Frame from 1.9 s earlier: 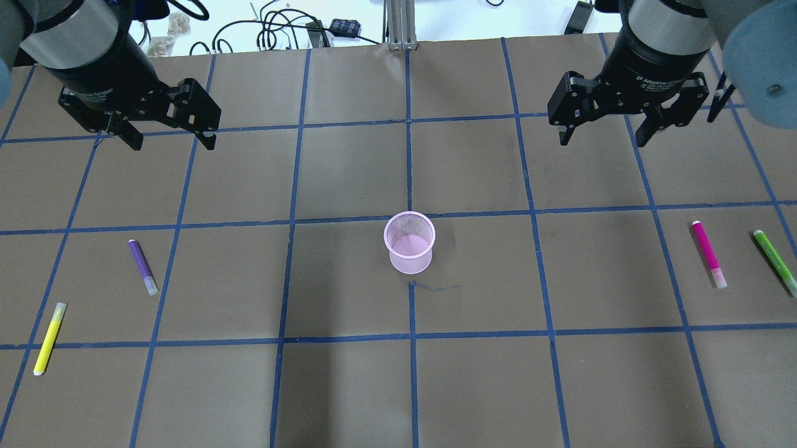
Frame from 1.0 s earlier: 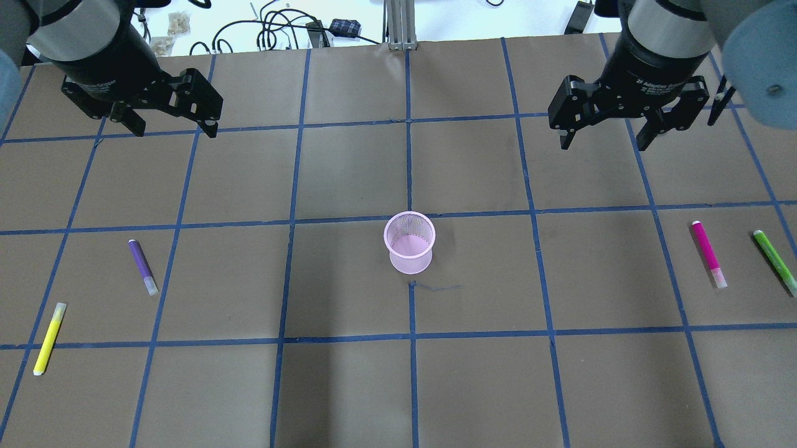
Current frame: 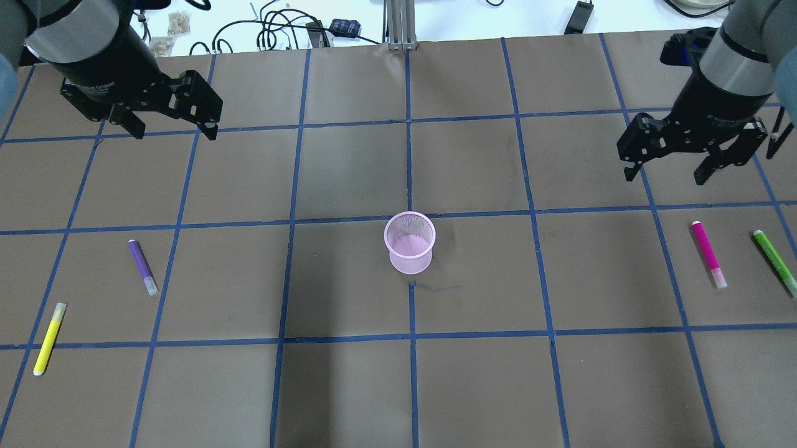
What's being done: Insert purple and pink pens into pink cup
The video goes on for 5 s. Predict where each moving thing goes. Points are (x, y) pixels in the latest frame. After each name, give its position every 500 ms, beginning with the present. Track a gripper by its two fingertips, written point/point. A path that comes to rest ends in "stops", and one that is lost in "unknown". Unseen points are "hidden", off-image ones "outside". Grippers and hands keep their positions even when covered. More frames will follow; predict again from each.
pink pen: (709, 255) (709, 255) (709, 255) (709, 255) (709, 255) (709, 255) (715, 256) (724, 225) (640, 147) (508, 112) (429, 142)
robot's left gripper: (146, 134)/(213, 134) (146, 136)/(213, 137) (146, 137)/(213, 138) (146, 137)/(213, 138) (148, 139)/(214, 140) (152, 149)/(217, 149) (114, 180)/(176, 172) (61, 226)/(113, 202) (84, 241)/(124, 214) (100, 249)/(136, 222) (109, 255)/(143, 230)
robot's right gripper: (627, 175)/(692, 179) (667, 183)/(727, 185) (702, 198)/(753, 195) (696, 216)/(740, 212) (686, 227)/(725, 225) (690, 233)/(715, 232) (703, 237)/(711, 236) (717, 210)/(726, 210) (640, 121)/(649, 119) (499, 83)/(508, 80) (420, 118)/(429, 116)

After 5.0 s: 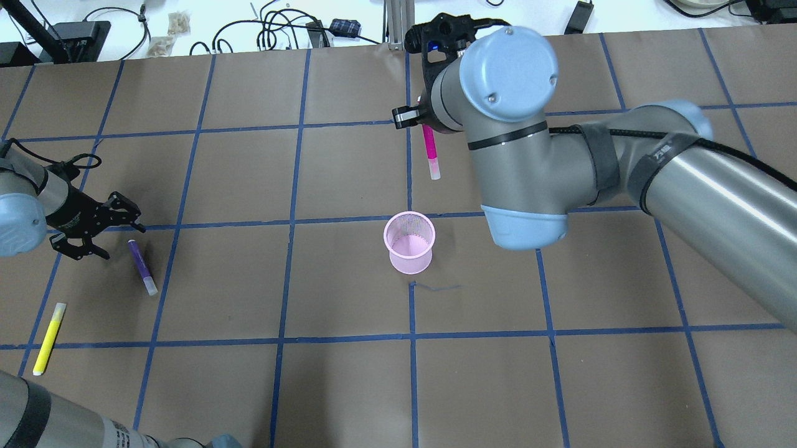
pink pen: (430, 141) (421, 167) (415, 186) (409, 200) (401, 213) (404, 226) (408, 236) stops
purple pen: (143, 268) (143, 268) (144, 266) (142, 260) (132, 247) (135, 228) (148, 205) (223, 172) (294, 156) (345, 170) hidden
robot's left gripper: (109, 254)/(142, 229) (119, 255)/(143, 238) (127, 254)/(142, 242) (130, 246)/(137, 242) (120, 232)/(127, 227) (116, 215)/(123, 210) (131, 181)/(139, 176) (203, 142)/(211, 137) (277, 120)/(288, 116) (340, 138)/(351, 135) (355, 148)/(365, 145)
robot's right gripper: (421, 115)/(430, 113) (414, 146)/(423, 144) (406, 165)/(415, 164) (401, 179)/(410, 177) (393, 189)/(401, 187) (380, 185)/(419, 179) (420, 142)/(473, 140) (524, 117)/(583, 120) (558, 138)/(620, 142) (562, 142)/(626, 147) (570, 144)/(635, 146)

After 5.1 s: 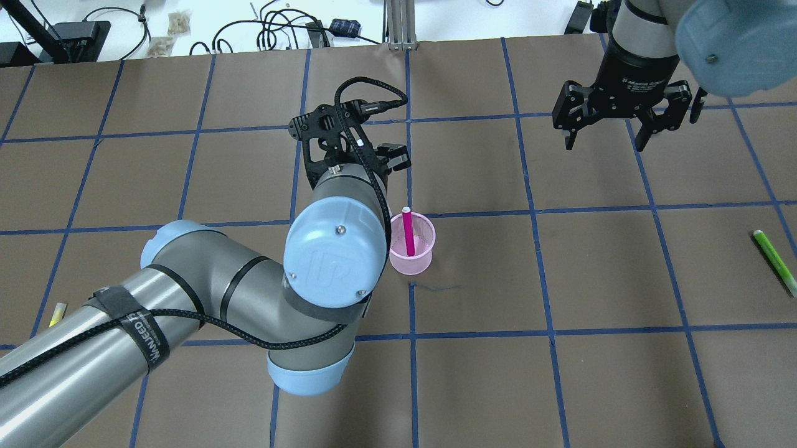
robot's left gripper: (359, 151)/(369, 148) (370, 158)/(380, 154) (377, 160)/(387, 157) (378, 171)/(387, 169) (376, 180)/(386, 176) (358, 186)/(395, 175) (342, 176)/(391, 160) (292, 136)/(347, 125) (216, 131)/(275, 119) (174, 145)/(238, 141) (173, 143)/(238, 139)
robot's right gripper: (570, 145)/(635, 147) (569, 156)/(633, 158) (569, 157)/(633, 159) (570, 155)/(635, 158) (571, 155)/(635, 158) (570, 153)/(635, 156) (570, 149)/(637, 152) (563, 149)/(630, 151) (549, 148)/(615, 151) stops

